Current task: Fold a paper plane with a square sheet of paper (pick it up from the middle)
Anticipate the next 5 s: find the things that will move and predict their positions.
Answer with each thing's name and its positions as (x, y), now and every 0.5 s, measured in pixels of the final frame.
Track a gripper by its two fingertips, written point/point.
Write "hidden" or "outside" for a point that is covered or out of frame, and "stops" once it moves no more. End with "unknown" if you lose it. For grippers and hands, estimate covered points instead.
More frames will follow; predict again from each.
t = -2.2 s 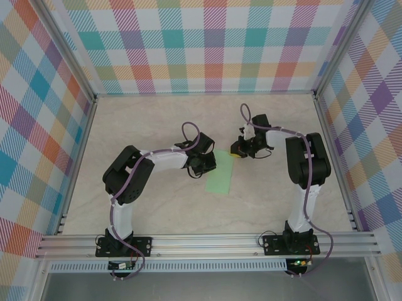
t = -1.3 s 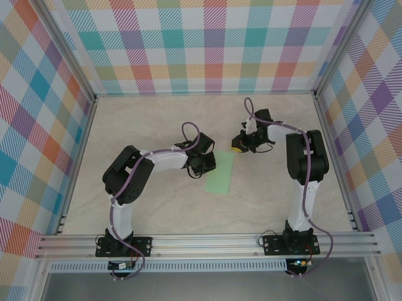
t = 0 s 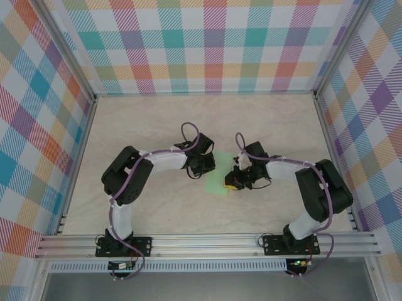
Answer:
folded green paper: (219, 172) (219, 172) (216, 173) (211, 175) (211, 175) (212, 174) (212, 174) (212, 175) (210, 176) stops
robot's left gripper: (212, 169)/(212, 169) (212, 169)/(212, 169) (206, 172)/(206, 172) (198, 172)/(201, 171) (195, 178)/(203, 173) (198, 179)/(206, 173) (202, 180)/(208, 176) (206, 174)/(206, 173) stops
robot's right gripper: (224, 185)/(225, 185) (224, 191)/(225, 192) (223, 188)/(225, 189) (223, 175)/(227, 176) (217, 175)/(222, 177) (218, 176)/(223, 178) (218, 176)/(223, 179) (218, 175)/(224, 178) (220, 172)/(226, 174) (221, 171)/(229, 173) (206, 191)/(216, 188)

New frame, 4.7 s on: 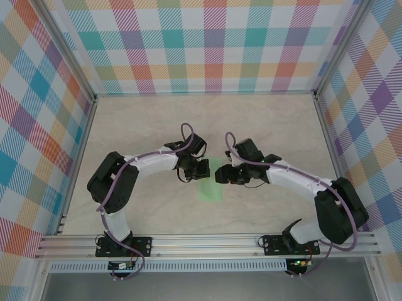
robot's left gripper: (207, 176)/(207, 176) (207, 176)/(207, 176) (207, 177)/(207, 177) (207, 177)/(207, 177) (206, 177)/(207, 177) (207, 177)/(207, 177) (208, 176)/(208, 176) (207, 177)/(208, 176) (192, 171)/(204, 166) (199, 182)/(202, 180) (206, 191)/(207, 190)
robot's right gripper: (216, 179)/(225, 180) (202, 192)/(213, 188) (201, 193)/(210, 189) (205, 191)/(208, 189) (203, 190)/(211, 187) (201, 196)/(213, 191) (206, 192)/(213, 190) (211, 190)/(212, 190) (215, 183)/(215, 183) (217, 187)/(218, 187) (218, 188)/(219, 188)

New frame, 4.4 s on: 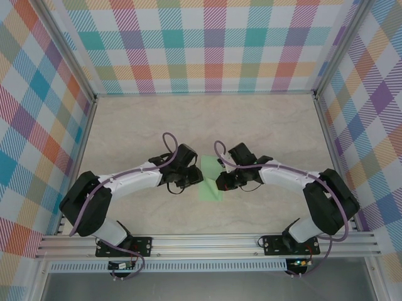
robot's left gripper: (196, 181)/(200, 179) (206, 188)/(207, 188) (202, 193)/(203, 193) (197, 192)/(197, 192) (196, 192)/(196, 192) (196, 192)/(196, 192) (196, 192)/(197, 192) (196, 192)/(197, 192) (196, 192)/(197, 192) (196, 192)/(197, 192) (196, 185)/(196, 185)

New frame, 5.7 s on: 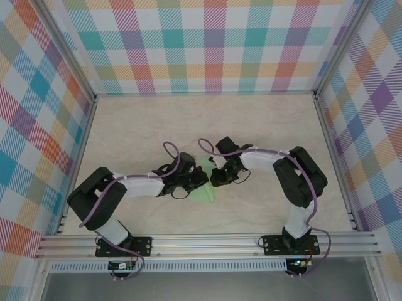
robot's right gripper: (213, 186)/(215, 185) (212, 186)/(215, 185) (211, 177)/(218, 176) (203, 190)/(204, 190) (204, 195)/(204, 195) (206, 196)/(206, 196) (206, 197)/(206, 197) (208, 198)/(208, 198) (210, 201)/(210, 201) (205, 196)/(206, 196) (208, 201)/(209, 201)

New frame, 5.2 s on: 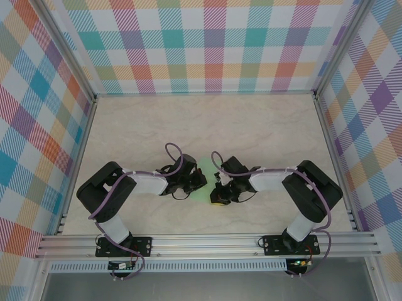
robot's left gripper: (205, 182)/(205, 182) (205, 182)/(205, 182) (205, 182)/(205, 182) (205, 181)/(205, 181) (204, 183)/(204, 183) (199, 179)/(199, 179) (194, 176)/(194, 176) (189, 170)/(189, 170) (200, 177)/(200, 177) stops
robot's right gripper: (211, 203)/(211, 203) (207, 195)/(209, 196) (208, 196)/(208, 196) (208, 196)/(208, 196) (208, 196)/(208, 196) (209, 196)/(209, 196) (209, 196)/(209, 196) (209, 195)/(209, 195) (209, 195)/(209, 195) (203, 187)/(204, 187) (203, 190)/(204, 190)

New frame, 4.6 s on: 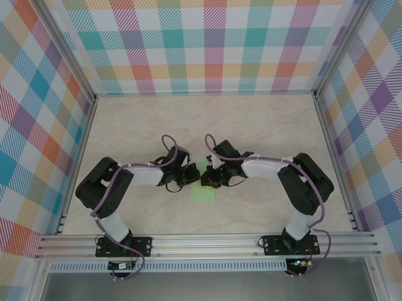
folded green paper: (205, 179) (205, 179) (205, 179) (205, 179) (204, 179) (204, 179) (204, 179) (204, 179) (203, 179) (203, 177) (214, 163)
robot's left gripper: (199, 178)/(199, 178) (199, 177)/(199, 177) (199, 177)/(199, 177) (199, 177)/(199, 177) (199, 177)/(199, 177) (196, 175)/(198, 175) (197, 175)/(198, 175) (197, 179)/(198, 179) (197, 179)/(198, 179) (190, 174)/(191, 174) (174, 170)/(178, 169)
robot's right gripper: (201, 185)/(202, 186) (203, 190)/(204, 190) (210, 198)/(211, 198) (214, 202)/(215, 202) (216, 192)/(221, 194) (212, 189)/(218, 192) (211, 189)/(216, 191) (210, 187)/(215, 189) (208, 187)/(212, 189) (208, 185)/(210, 186) (212, 170)/(213, 170)

